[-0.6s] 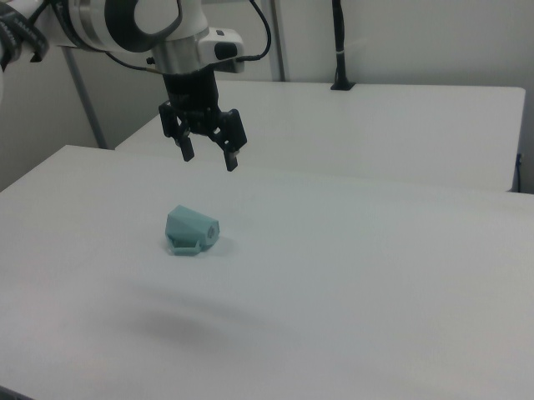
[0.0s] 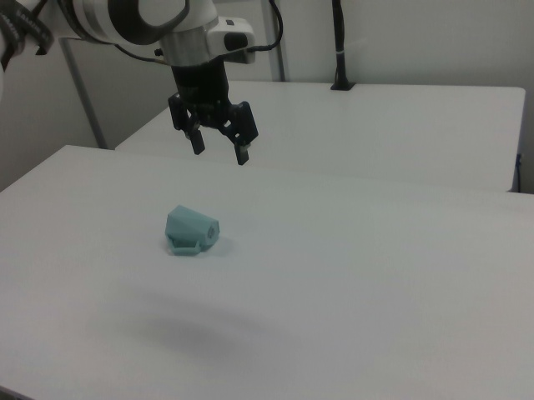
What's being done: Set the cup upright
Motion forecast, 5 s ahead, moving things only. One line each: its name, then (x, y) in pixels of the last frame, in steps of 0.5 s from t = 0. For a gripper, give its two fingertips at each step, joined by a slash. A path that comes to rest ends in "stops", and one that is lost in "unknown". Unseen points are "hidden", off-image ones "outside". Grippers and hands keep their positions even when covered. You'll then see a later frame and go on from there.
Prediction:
gripper: (243, 159)/(203, 150) (221, 159)/(185, 151) (191, 148)/(163, 146) (168, 158)/(149, 167) (158, 151)/(147, 170) (163, 156)/(158, 180) (162, 171)/(159, 196) (168, 185)/(164, 210) (178, 199)/(175, 222) (187, 202)/(183, 224) (192, 215)/(191, 222)

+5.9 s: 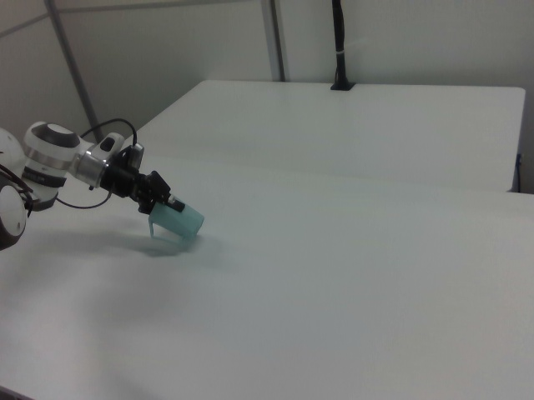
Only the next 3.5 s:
teal hexagonal cup: (175, 220) (175, 207) (178, 201) (194, 226) (209, 251) (215, 260) stops
gripper: (181, 208)/(181, 210) (184, 186)/(183, 188) (190, 195)/(188, 195) (232, 241)/(229, 239) (232, 265)/(229, 264) (238, 265)/(222, 255) (239, 207)/(213, 192) (226, 159)/(188, 149)

